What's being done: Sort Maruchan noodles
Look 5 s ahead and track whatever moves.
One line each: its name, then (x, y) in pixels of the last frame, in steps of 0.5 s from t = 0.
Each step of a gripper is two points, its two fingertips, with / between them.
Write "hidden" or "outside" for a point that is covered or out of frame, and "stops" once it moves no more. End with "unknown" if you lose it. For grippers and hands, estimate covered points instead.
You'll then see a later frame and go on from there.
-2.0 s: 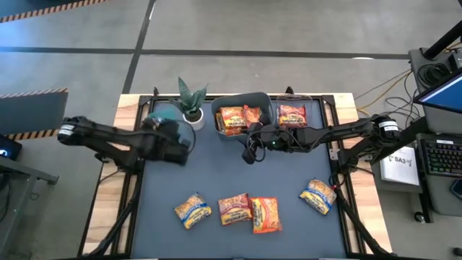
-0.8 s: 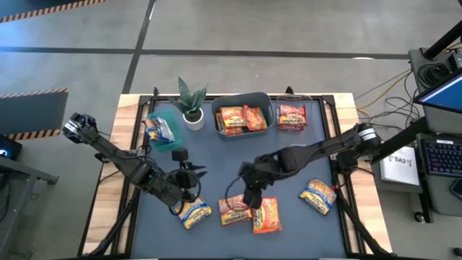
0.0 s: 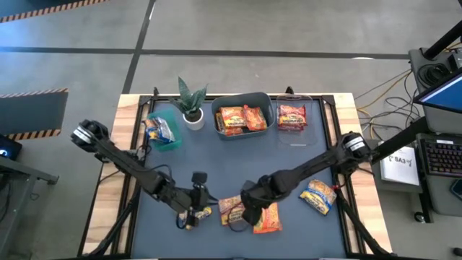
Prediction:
red Maruchan noodle packet: (235, 209) (235, 209) (235, 209) (235, 207) (233, 203) (231, 201) stops
robot's left gripper: (217, 201)/(217, 203) (224, 213)/(224, 214) (226, 215)/(226, 215) (230, 209)/(230, 209) (228, 199)/(228, 199) (225, 200)/(225, 200) (222, 198)/(222, 198) (219, 197)/(219, 197) stops
robot's right gripper: (251, 212)/(255, 206) (251, 219)/(253, 213) (250, 211)/(250, 211) (251, 214)/(254, 207) (250, 217)/(255, 205) (247, 214)/(251, 202) (241, 213)/(249, 206) (240, 209)/(249, 205) (237, 207)/(245, 203) (234, 201)/(241, 197) (234, 199)/(240, 195)

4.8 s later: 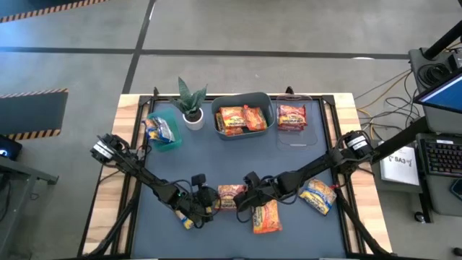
red Maruchan noodle packet: (232, 197) (232, 198) (232, 198) (232, 196) (237, 184) (246, 164) (270, 134) (290, 119) (291, 123) (292, 125) (292, 127)
robot's left gripper: (220, 195)/(220, 195) (219, 195)/(219, 195) (220, 194)/(220, 194) (218, 192)/(218, 192) (210, 169)/(210, 169) (206, 160)/(206, 160) stops
robot's right gripper: (234, 199)/(240, 195) (235, 200)/(240, 197) (237, 200)/(238, 199) (239, 198)/(240, 197) (244, 186)/(245, 185) (249, 170)/(249, 170) (279, 127)/(279, 127) (300, 117)/(300, 117) (298, 121)/(298, 121) (292, 124)/(292, 124) (289, 128)/(289, 128)

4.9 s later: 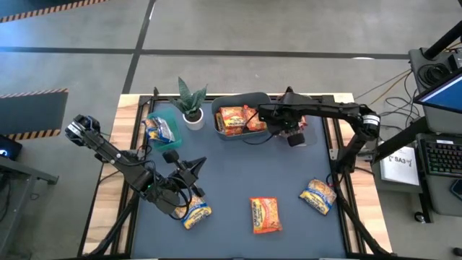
robot's left gripper: (205, 157)/(205, 157) (205, 157)/(205, 157) (205, 157)/(205, 157) (205, 157)/(205, 157) (208, 161)/(208, 161) (212, 177)/(212, 177) (197, 207)/(197, 207) (189, 202)/(189, 206) (192, 196)/(194, 204) (196, 196)/(198, 203) (198, 200)/(199, 201)
robot's right gripper: (290, 126)/(290, 126) (287, 129)/(287, 128) (286, 128)/(285, 123) (285, 125)/(284, 120) (270, 140)/(271, 138) (243, 176)/(243, 174) (236, 189)/(236, 187) (236, 194)/(237, 190) stops

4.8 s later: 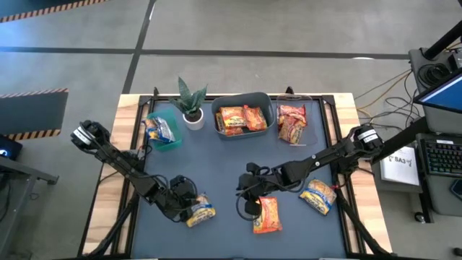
robot's left gripper: (197, 198)/(198, 202) (200, 202)/(200, 202) (205, 200)/(205, 200) (205, 202)/(205, 202) (195, 212)/(195, 212) (197, 213)/(197, 213) (194, 215)/(194, 215) (195, 222)/(195, 222) stops
robot's right gripper: (236, 195)/(237, 191) (236, 194)/(237, 190) (236, 194)/(236, 190) (222, 205)/(222, 201) (221, 201)/(222, 198) (220, 199)/(221, 197) (219, 201)/(222, 194) (216, 203)/(220, 194) (211, 205)/(214, 196) (209, 206)/(212, 197) (208, 212)/(211, 203)

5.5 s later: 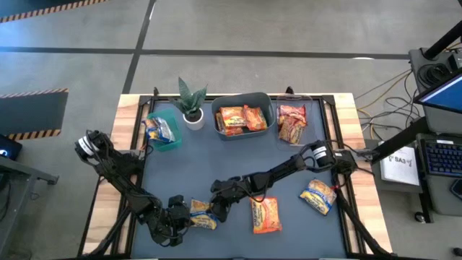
blue and yellow Maruchan noodle packet: (202, 215) (204, 218) (211, 214) (214, 210) stops
robot's left gripper: (193, 223)/(193, 223) (194, 222)/(194, 222) (194, 210)/(194, 210) (197, 194)/(198, 199) (204, 202)/(206, 208) (206, 196)/(209, 204) (206, 193)/(209, 201) (203, 195)/(206, 202) (201, 197)/(205, 204) (199, 200)/(205, 206) (207, 206)/(211, 213)
robot's right gripper: (207, 212)/(209, 206) (208, 213)/(209, 208) (208, 210)/(208, 203) (218, 204)/(218, 197) (227, 206)/(227, 198) (227, 208)/(227, 207) (221, 213)/(220, 213) (222, 213)/(222, 213) stops

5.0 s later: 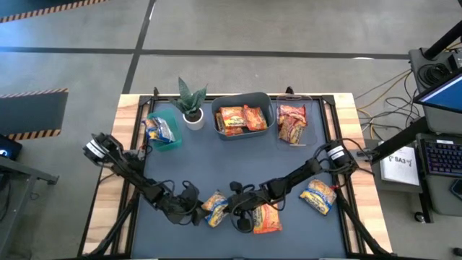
blue and yellow Maruchan noodle packet: (215, 209) (216, 209) (217, 211) (215, 200) (198, 167) (170, 139) (165, 129) (162, 125) stops
robot's left gripper: (207, 206)/(211, 213) (208, 207)/(210, 211) (209, 209)/(211, 213) (209, 203)/(211, 207) (186, 163)/(190, 167) (162, 141)/(168, 143) (155, 133)/(162, 134) (152, 124)/(158, 125) (152, 120)/(158, 121) (152, 123)/(159, 123) (155, 123)/(161, 123)
robot's right gripper: (225, 210)/(225, 210) (224, 211)/(224, 210) (227, 209)/(226, 202) (239, 187)/(240, 179) (246, 166)/(247, 157) (255, 151)/(256, 142) stops

